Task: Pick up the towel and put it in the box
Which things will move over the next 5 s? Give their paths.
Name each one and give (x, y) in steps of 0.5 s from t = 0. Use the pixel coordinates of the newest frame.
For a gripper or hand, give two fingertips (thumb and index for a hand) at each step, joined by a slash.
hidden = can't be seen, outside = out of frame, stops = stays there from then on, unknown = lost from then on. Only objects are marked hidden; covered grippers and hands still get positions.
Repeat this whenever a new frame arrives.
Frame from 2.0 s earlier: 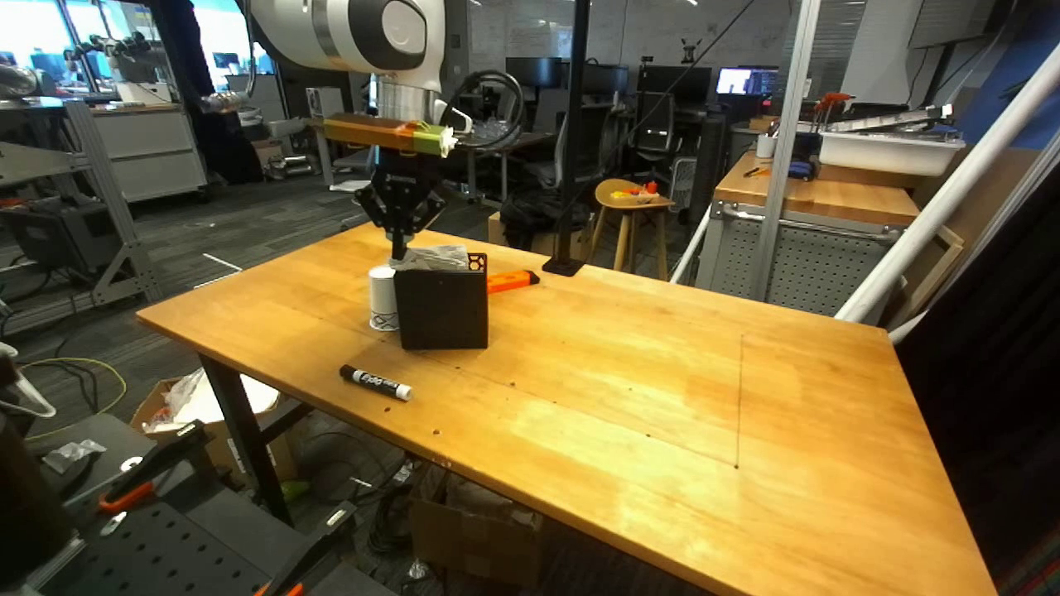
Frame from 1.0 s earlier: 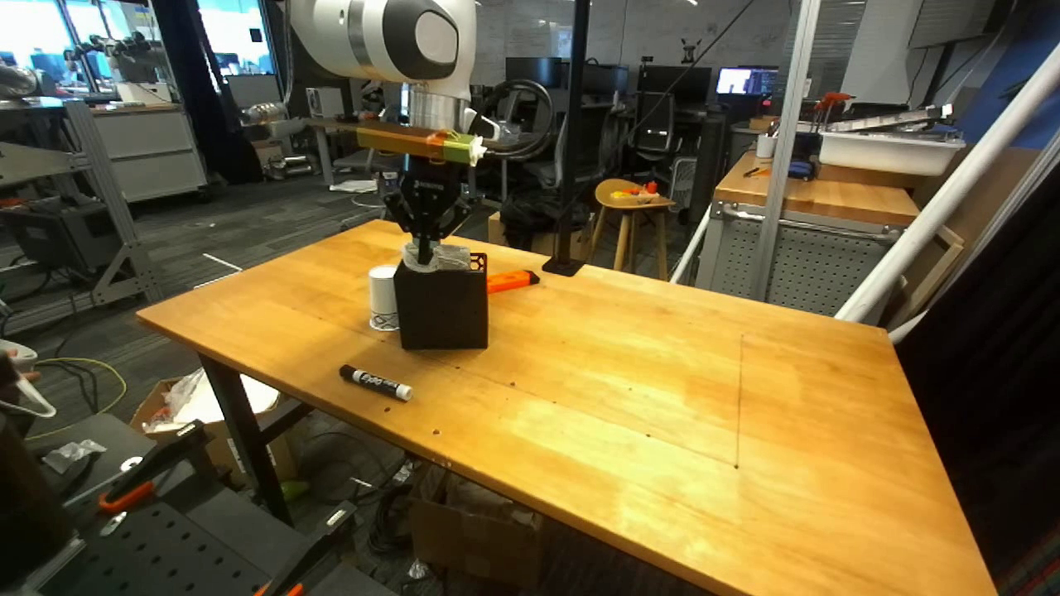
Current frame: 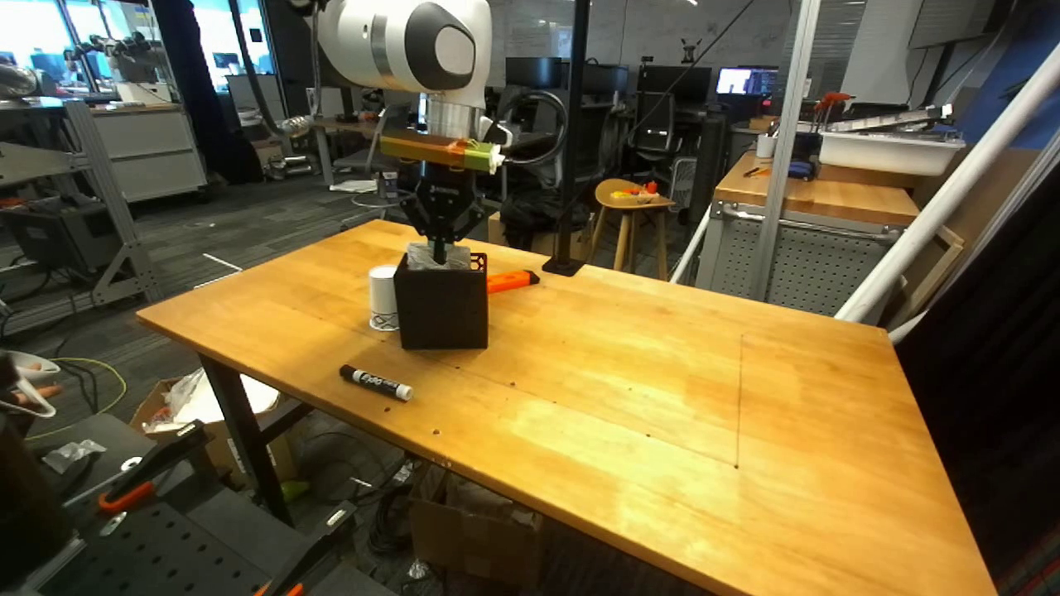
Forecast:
operator's hand: (58, 389)/(28, 402) (50, 394)/(20, 404) outside outside outside outside outside outside outside (47, 361)/(21, 389) (58, 374)/(29, 396)
gripper: (440, 266)/(439, 266) (449, 275)/(448, 275) (456, 289)/(456, 288) (458, 297)/(457, 297) (462, 284)/(461, 284) (464, 237)/(464, 237) (435, 221)/(434, 221) (408, 229)/(407, 229) (411, 238)/(410, 238) (411, 252)/(410, 252) (428, 257)/(427, 257)

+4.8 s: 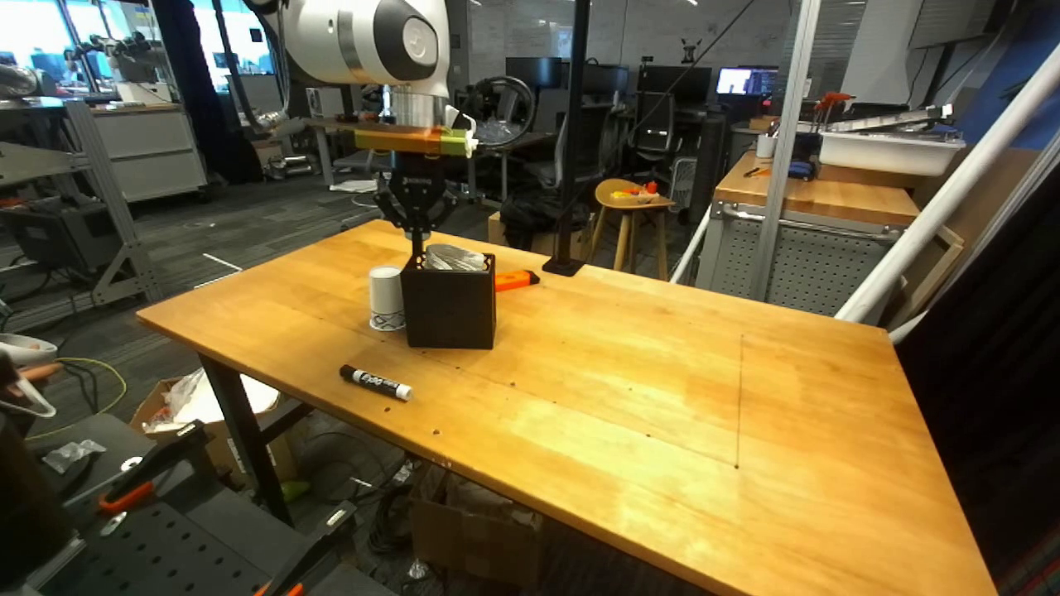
operator's hand: (53, 368)/(26, 394) (65, 384)/(32, 400) (71, 404)/(36, 419) (63, 398)/(32, 414) (52, 376)/(21, 396) outside outside outside outside (42, 358)/(17, 387) (58, 370)/(27, 398)
gripper: (419, 256)/(418, 256) (442, 260)/(442, 260) (462, 272)/(461, 272) (471, 284)/(471, 284) (475, 277)/(474, 277) (470, 264)/(470, 264) (456, 253)/(455, 253) (443, 259)/(443, 259) (437, 263)/(436, 262) (438, 260)/(438, 259) (444, 251)/(443, 251)

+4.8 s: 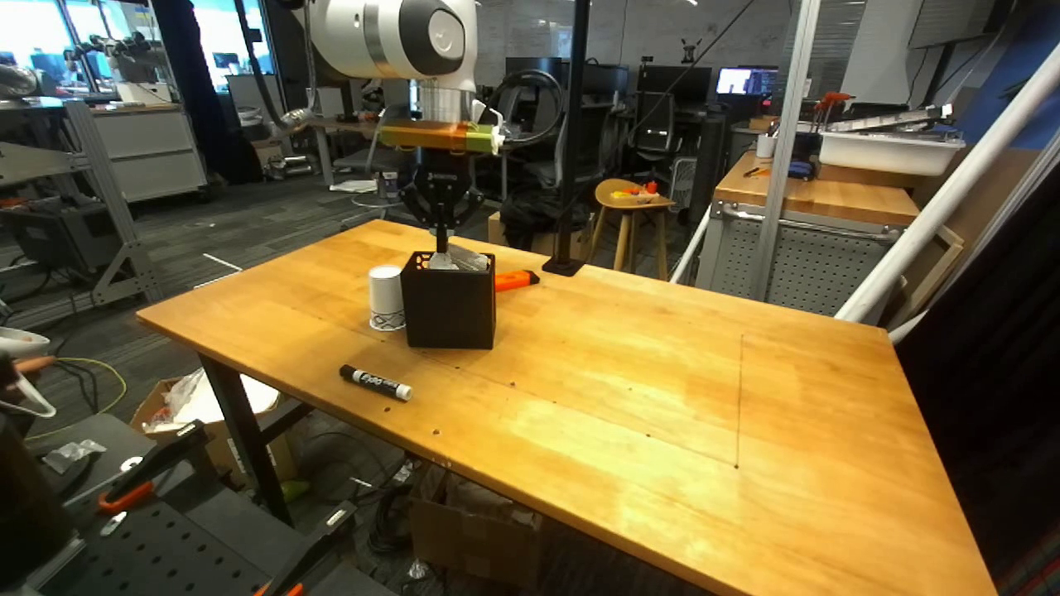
operator's hand: (53, 361)/(22, 392) (66, 384)/(36, 408) (63, 405)/(38, 422) (31, 417)/(17, 430) outside (51, 368)/(22, 392) (66, 354)/(38, 382) (75, 348)/(50, 378) (60, 369)/(33, 393) (60, 378)/(31, 400) (70, 374)/(42, 398)
gripper: (443, 252)/(442, 252) (443, 256)/(442, 256) (442, 272)/(441, 272) (450, 298)/(449, 298) (452, 297)/(451, 297) (460, 292)/(459, 292) (469, 257)/(468, 257) (471, 233)/(471, 233) (468, 235)/(467, 235) (468, 246)/(467, 246) (466, 255)/(466, 255)

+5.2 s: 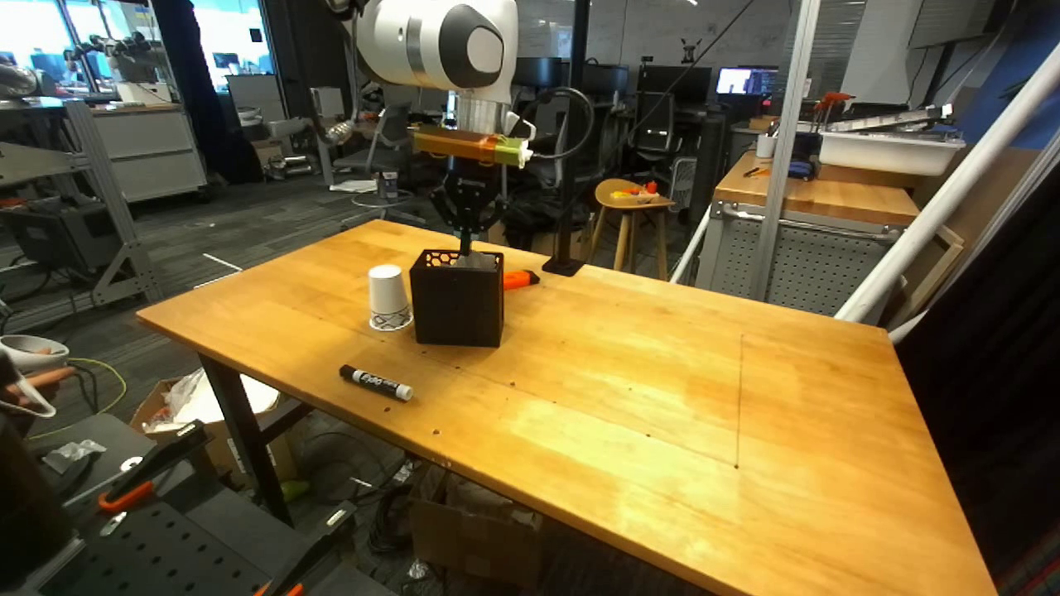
operator's hand: (75, 371)/(48, 396) (78, 366)/(51, 391) (79, 369)/(51, 394) (75, 375)/(46, 398) (71, 382)/(40, 401) (69, 388)/(37, 406) (70, 403)/(37, 420) (49, 429)/(23, 439) (46, 432)/(20, 442) outside outside
gripper: (466, 255)/(466, 255) (469, 250)/(468, 250) (470, 247)/(469, 247) (469, 249)/(468, 249) (468, 254)/(468, 254) (467, 259)/(466, 259) (464, 268)/(463, 268) (457, 292)/(456, 292) (455, 302)/(454, 302) (455, 272)/(454, 272) (448, 189)/(442, 187)

